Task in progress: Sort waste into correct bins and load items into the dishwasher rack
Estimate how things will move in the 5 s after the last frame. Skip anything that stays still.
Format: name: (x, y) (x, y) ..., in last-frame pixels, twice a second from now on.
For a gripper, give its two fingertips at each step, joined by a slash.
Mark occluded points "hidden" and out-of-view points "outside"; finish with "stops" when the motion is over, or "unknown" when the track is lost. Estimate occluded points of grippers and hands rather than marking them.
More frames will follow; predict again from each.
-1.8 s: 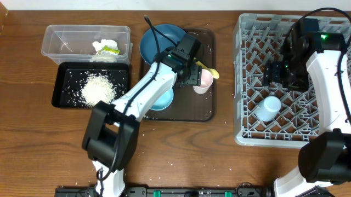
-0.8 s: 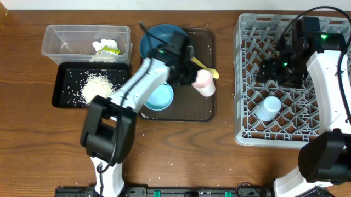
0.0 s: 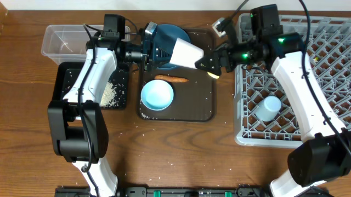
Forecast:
pink cup: (186, 54) (186, 52) (198, 46) (223, 47) (287, 79) (314, 100) (309, 105) (304, 110) (303, 111) (303, 111) hidden
robot's left gripper: (176, 56)/(176, 55) (177, 55)/(177, 55) (176, 56)/(177, 54) (175, 57)/(176, 55) (165, 69)/(168, 67) (154, 77)/(158, 75) (153, 77)/(157, 75) (153, 78)/(157, 76) (153, 77)/(157, 75) (144, 66)/(151, 66) (134, 63)/(145, 62)
robot's right gripper: (195, 65)/(206, 56) (189, 62)/(197, 52) (186, 61)/(192, 53) (229, 55)/(240, 51) (296, 86)/(312, 92) (308, 101)/(325, 108) (301, 104)/(316, 111) (296, 100)/(318, 110) (271, 52)/(294, 57) (206, 42)/(226, 40) (200, 63)/(212, 57)

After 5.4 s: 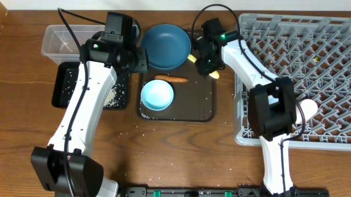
yellow spoon: (204, 66) (203, 68) (203, 70) (210, 55) (232, 43) (253, 45) (249, 55) (246, 65) hidden (246, 65) (246, 65)
robot's left gripper: (134, 63)/(145, 62) (134, 63)/(145, 62) (133, 63)/(145, 62) (133, 63)/(145, 63) (133, 63)/(145, 63) (133, 63)/(145, 63) (134, 65)/(145, 65) (132, 65)/(147, 65) (128, 65)/(152, 64) (127, 68)/(152, 67) (126, 68)/(153, 67)
robot's right gripper: (200, 72)/(210, 66) (202, 73)/(208, 69) (203, 72)/(204, 72) (201, 70)/(201, 70) (233, 46)/(234, 46) (253, 47)/(254, 47) (245, 56)/(256, 57) (241, 49)/(256, 51) (203, 19)/(222, 18) (185, 45)/(194, 46) (189, 54)/(191, 54)

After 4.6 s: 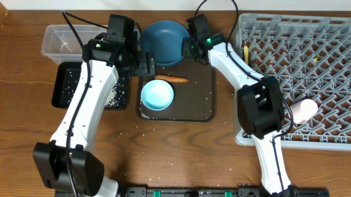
dark blue plate: (165, 43) (166, 50) (172, 57) (206, 25) (295, 30) (340, 47) (334, 52) (328, 56) (318, 60) (300, 63) (290, 64)
robot's right gripper: (186, 49)/(193, 49) (190, 54)/(190, 54) (198, 58)/(198, 58) (243, 22)/(243, 22) outside outside outside outside (348, 32)/(348, 32) (294, 30)/(302, 25) (288, 34)/(300, 28)

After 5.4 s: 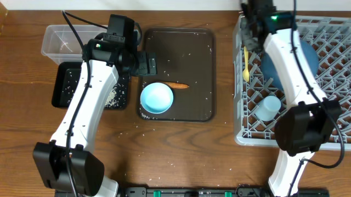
light blue bowl: (156, 98) (156, 98) (156, 98) (158, 97) (161, 93) (182, 75) (230, 41) (278, 7) (274, 12) hidden hidden
robot's right gripper: (248, 41)/(265, 33) (179, 60)/(187, 57) (172, 89)/(176, 89) (172, 97)/(172, 97) (179, 91)/(179, 91) (189, 68)/(189, 68) (253, 24)/(253, 24) (294, 9)/(294, 9) (284, 18)/(284, 18) (271, 23)/(271, 23) (250, 39)/(262, 35)

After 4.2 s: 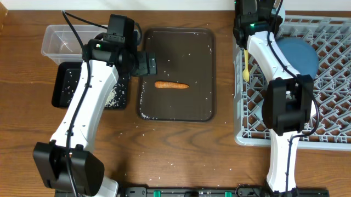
light blue bowl: (272, 14) hidden hidden hidden hidden (252, 32) stops
orange carrot: (172, 85) (172, 85) (172, 85) (172, 85) (172, 85) (172, 85) (171, 86) (166, 89) (134, 79) (117, 89) (100, 99)
robot's left gripper: (126, 68)/(153, 67) (126, 68)/(153, 67) (126, 68)/(153, 67) (126, 68)/(153, 67) (127, 61)/(154, 60) (140, 74)/(160, 62) (158, 93)/(171, 80) (161, 89)/(166, 85) (118, 74)/(124, 69) (84, 90)/(88, 84) (85, 99)/(94, 87)
robot's right gripper: (281, 20)/(281, 20) (264, 30)/(268, 29) (245, 41)/(259, 35) (221, 35)/(245, 29) (217, 54)/(244, 48) (261, 41)/(291, 43) (260, 43)/(290, 46) stops

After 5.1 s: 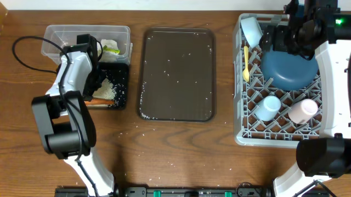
robot's left gripper: (83, 99)/(94, 85) (63, 87)/(78, 62) (63, 87)/(78, 62) (62, 87)/(78, 62) (62, 87)/(78, 62) (62, 87)/(78, 62) (62, 87)/(78, 62) (62, 87)/(78, 62) (65, 87)/(82, 62) (77, 72)/(110, 67) (95, 109)/(125, 109)
robot's right gripper: (260, 42)/(290, 46) (266, 37)/(298, 40) (286, 63)/(327, 62) (290, 66)/(333, 64) (256, 106)/(287, 102) (249, 114)/(278, 110) stops

